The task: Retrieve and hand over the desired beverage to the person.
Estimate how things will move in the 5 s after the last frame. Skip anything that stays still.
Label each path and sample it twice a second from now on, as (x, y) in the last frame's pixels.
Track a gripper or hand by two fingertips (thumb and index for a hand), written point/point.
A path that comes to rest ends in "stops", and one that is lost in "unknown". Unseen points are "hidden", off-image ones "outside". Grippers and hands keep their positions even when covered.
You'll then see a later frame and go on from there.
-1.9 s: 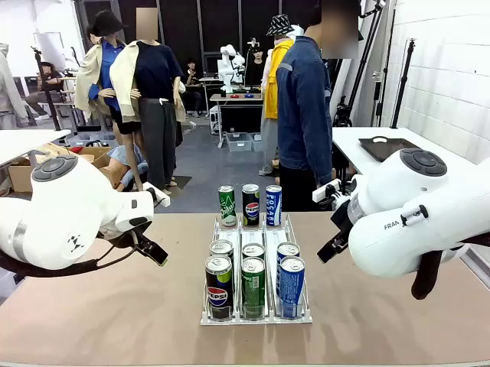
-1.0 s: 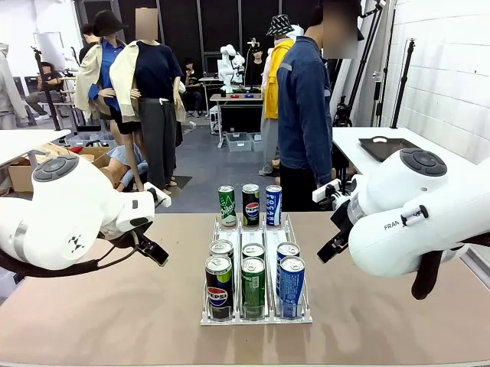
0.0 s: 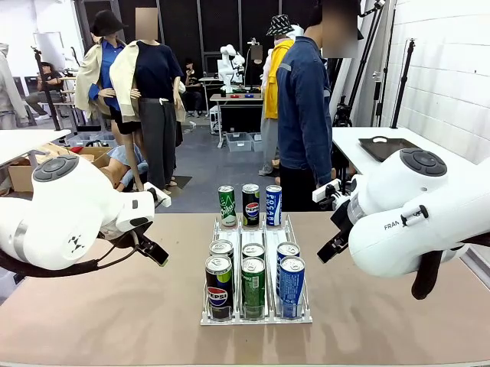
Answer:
black serving tray: (396, 150) (396, 150) (396, 150) (396, 150) (396, 150) (396, 150) (389, 139) (370, 132) (330, 140) (285, 149) (261, 154)
hand on the left: outside outside outside outside (400, 154)/(399, 163) (411, 155)/(410, 163) (394, 138)/(397, 149) (361, 126)/(365, 141) (300, 132)/(301, 151) (243, 139)/(242, 157) (219, 143)/(215, 159)
hand on the right: outside outside outside outside outside outside outside (373, 110)/(372, 121) (350, 116)/(355, 129) (320, 124)/(328, 139) (300, 131)/(307, 148)
robot's left gripper: (163, 263)/(139, 248) (163, 263)/(139, 248) (161, 258)/(137, 243) (162, 228)/(137, 220) (125, 179)/(107, 190) (66, 166)/(56, 184) (48, 169)/(43, 186) (46, 177)/(43, 191) (45, 184)/(43, 198) stops
robot's right gripper: (345, 242)/(321, 259) (345, 242)/(321, 259) (347, 240)/(323, 256) (364, 219)/(340, 231) (395, 191)/(379, 185) (431, 185)/(431, 172) (444, 185)/(450, 174) (442, 174)/(448, 163) stops

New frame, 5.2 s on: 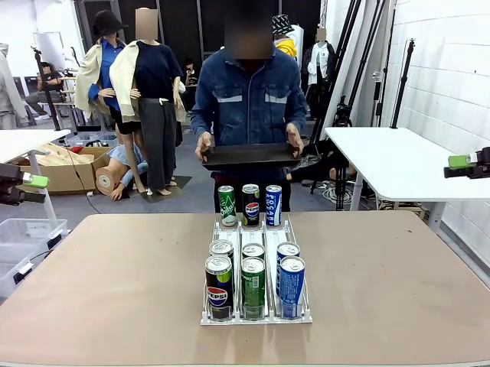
black serving tray: (251, 156) (245, 160) (246, 161) (248, 163) (249, 167) (249, 172) stops
black Pepsi can: (251, 205) (251, 205) (251, 205) (251, 205) (251, 205) (251, 205) (251, 205) (251, 205) (251, 205) (251, 200) (250, 178)
hand on the left: (209, 144)/(204, 160) (202, 149)/(198, 164) (203, 150)/(198, 165) (205, 152)/(199, 167) (212, 153)/(204, 167) (220, 153)/(209, 166) (228, 153)/(214, 165) (252, 174)/(236, 189) (261, 198)/(240, 209) (260, 195)/(240, 206) (258, 170)/(240, 186)
hand on the right: (292, 133)/(299, 151) (288, 138)/(295, 156) (289, 138)/(296, 157) (294, 152)/(299, 162) (295, 159)/(300, 168) (294, 165)/(299, 173) (294, 170)/(299, 178) (297, 171)/(302, 179) stops

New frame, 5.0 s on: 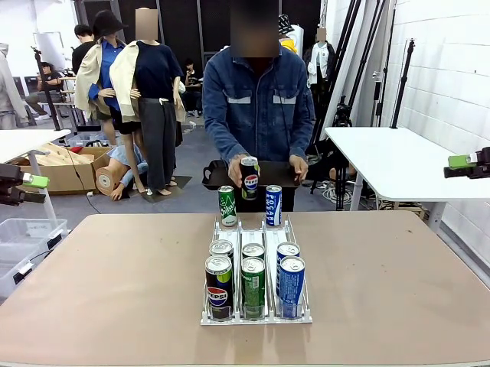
black Pepsi can: (250, 178) (245, 147) (244, 132) (245, 133) (245, 141) (249, 173) (250, 192) (250, 205) stops
hand on the left: (258, 170)/(240, 186) (254, 140)/(236, 155) (253, 124)/(235, 137) (254, 126)/(236, 138) (254, 133)/(236, 146) (257, 164)/(240, 180) (258, 184)/(240, 199) (256, 194)/(240, 207) (239, 178)/(230, 190) (206, 169)/(195, 187) (200, 171)/(195, 183)

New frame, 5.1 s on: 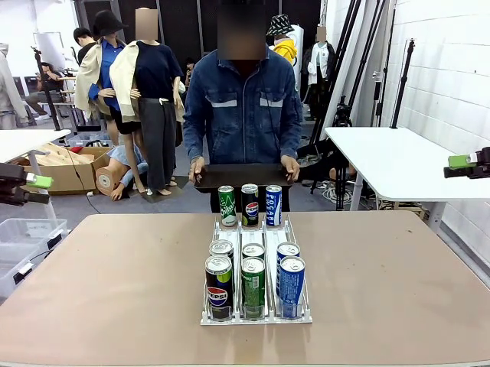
robot's left gripper: (51, 185)/(49, 199) (94, 192)/(87, 205) (147, 207)/(129, 213) (186, 235)/(160, 231) (213, 250)/(185, 240) (227, 260)/(198, 246) (229, 265)/(199, 248) (229, 270)/(198, 253) (233, 270)/(201, 255) (233, 276)/(201, 262) (232, 281)/(201, 266)

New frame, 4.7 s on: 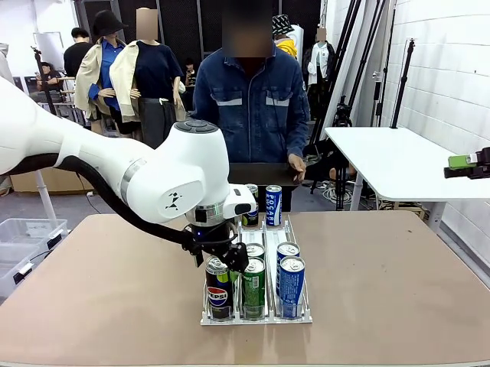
black Pepsi can: (220, 287) (220, 287) (217, 287) (218, 287) (218, 287) (218, 287) (218, 287) (218, 287) (220, 255) (190, 206) (135, 197)
black Pepsi can with white print: hidden hidden hidden hidden hidden hidden hidden hidden (221, 273) (220, 286) (220, 287)
robot's left gripper: (234, 278)/(201, 264) (233, 281)/(202, 267) (232, 280)/(206, 268) (232, 280)/(211, 270) (232, 280)/(211, 270) (232, 280)/(211, 270) (232, 280)/(211, 270) (232, 280)/(211, 270) (236, 248)/(213, 238) (213, 196)/(190, 186) (148, 187)/(126, 177)

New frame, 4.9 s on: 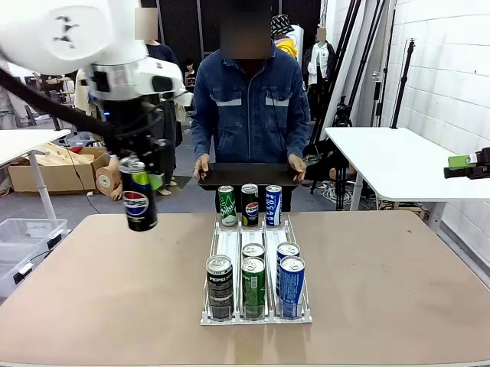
black serving tray: (250, 176) (250, 176) (250, 176) (249, 175) (248, 169) (250, 162) (252, 178) (252, 196) (250, 202) (248, 202) (245, 202)
black Pepsi can: (138, 194) (122, 209) (123, 205) (123, 205) (123, 205) (123, 205) (123, 205) (128, 202) (147, 186) (184, 175) (203, 170)
hand on the left: (206, 170)/(199, 180) (206, 170)/(199, 180) (206, 170)/(199, 180) (206, 169)/(199, 180) (203, 161)/(197, 172) (201, 154)/(193, 165) (195, 170)/(187, 182) (189, 189)/(180, 201) (184, 195)/(177, 208) (181, 194)/(174, 207) (171, 190)/(173, 207)
hand on the right: (299, 171)/(302, 180) (299, 171)/(302, 180) (299, 171)/(302, 180) (299, 170)/(301, 180) (298, 161)/(301, 171) (304, 152)/(309, 163) (316, 168)/(321, 181) (322, 184)/(326, 197) (322, 188)/(326, 201) (320, 187)/(324, 201) (319, 190)/(322, 204)
robot's left gripper: (158, 186)/(136, 176) (140, 201)/(118, 190) (140, 196)/(119, 186) (140, 196)/(119, 186) (140, 196)/(119, 186) (140, 196)/(119, 186) (140, 196)/(119, 186) (141, 197)/(119, 187) (160, 178)/(139, 169) (200, 167)/(182, 160) (214, 162)/(197, 154)

